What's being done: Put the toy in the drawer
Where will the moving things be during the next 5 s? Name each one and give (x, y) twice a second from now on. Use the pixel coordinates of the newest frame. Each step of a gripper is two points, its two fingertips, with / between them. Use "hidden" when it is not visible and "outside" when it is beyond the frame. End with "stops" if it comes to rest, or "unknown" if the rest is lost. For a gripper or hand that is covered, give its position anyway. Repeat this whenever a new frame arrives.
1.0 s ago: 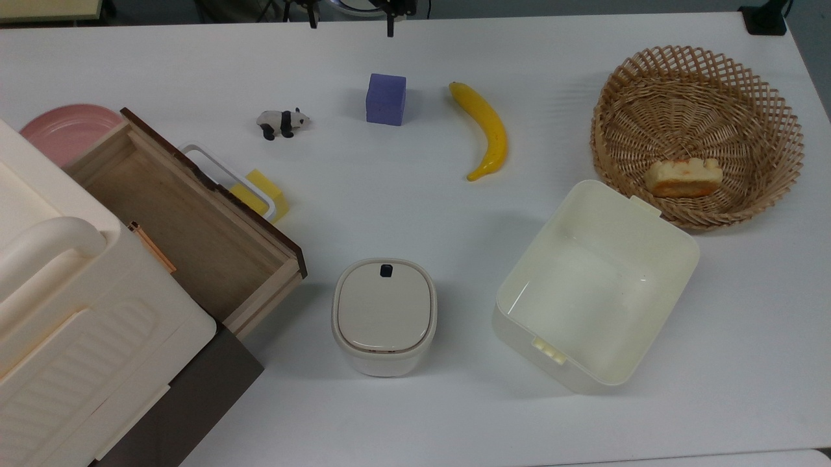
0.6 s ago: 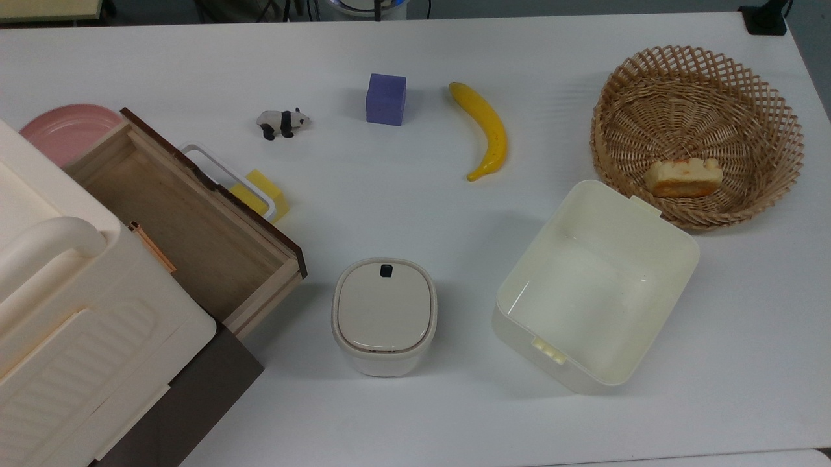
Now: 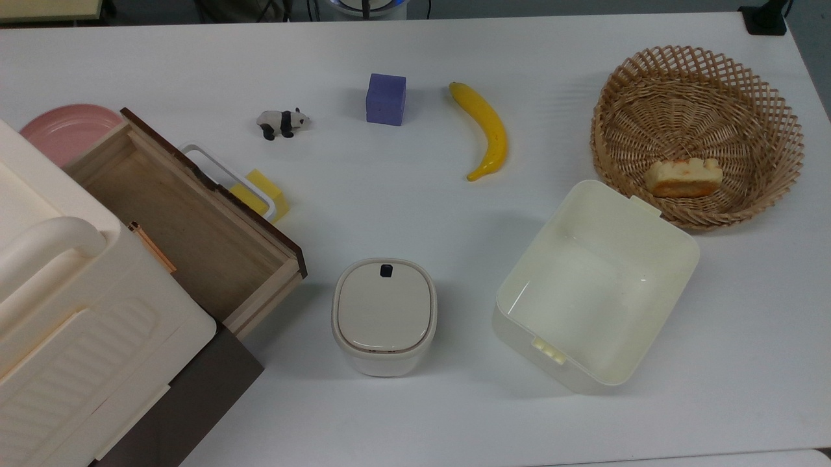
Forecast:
gripper: (292, 7)/(363, 12) (290, 7)/(361, 12) (299, 35)/(368, 32) (321, 77)/(384, 64) (347, 89)/(406, 72) (319, 81)/(372, 52) (294, 90)/(341, 59) (282, 108)/(322, 78) (273, 136)/(310, 107) (270, 141)/(301, 115) (273, 139)/(297, 119)

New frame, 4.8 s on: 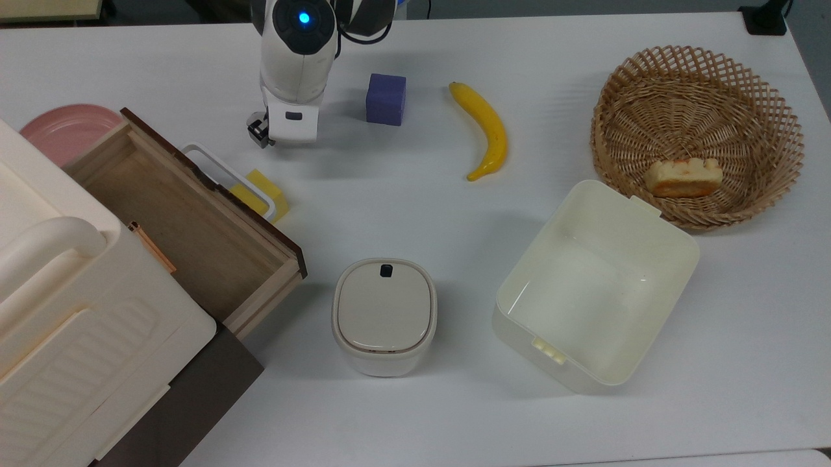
black and white toy panda: (282, 123) (283, 124) (277, 127) (276, 120) (245, 130) (193, 166) (177, 198) (172, 221) (170, 231) stops
gripper: (271, 140)/(299, 117) (274, 139)/(296, 121) (268, 143)/(291, 125) (270, 138)/(300, 119) (247, 131)/(283, 115) (176, 188)/(219, 180) (162, 216)/(204, 211) (150, 221)/(203, 219) (158, 186)/(229, 187) (212, 53)/(287, 59) (237, 41)/(308, 53)

